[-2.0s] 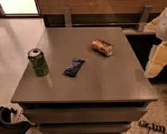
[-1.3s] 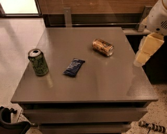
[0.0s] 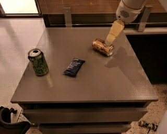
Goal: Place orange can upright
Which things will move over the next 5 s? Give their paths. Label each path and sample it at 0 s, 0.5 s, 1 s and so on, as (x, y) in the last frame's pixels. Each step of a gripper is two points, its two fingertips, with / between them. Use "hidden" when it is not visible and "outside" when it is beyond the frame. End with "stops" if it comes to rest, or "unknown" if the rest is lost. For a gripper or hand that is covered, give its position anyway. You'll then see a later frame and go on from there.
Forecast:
orange can: (103, 47) (103, 47) (103, 47) (103, 47) (103, 47) (102, 48) (101, 47) (101, 47) (102, 46) (105, 46) (112, 43)
robot gripper: (108, 43)/(121, 24) (103, 45)/(117, 27) (97, 47)/(114, 30) (93, 49)/(111, 33) (91, 51)/(111, 37) (96, 52)/(108, 42) (96, 52)/(106, 43) (96, 51)/(105, 42) (97, 51)/(106, 42) (99, 50)/(108, 41) (106, 47)/(113, 40)

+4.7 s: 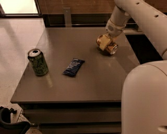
orange can: (107, 45) (114, 43) (119, 40) (121, 38) (120, 41) (116, 42) (111, 41) (108, 40) (104, 40) (103, 42) (105, 44)
robot gripper: (102, 49)/(110, 41) (108, 46)/(114, 39) (114, 43)/(119, 36) (116, 42)/(120, 35) (115, 44)/(119, 36) (109, 45)/(114, 37) (106, 44)/(111, 37) (102, 43)/(107, 36) (98, 43)/(103, 36) (97, 45)/(102, 38) (99, 46)/(104, 40)

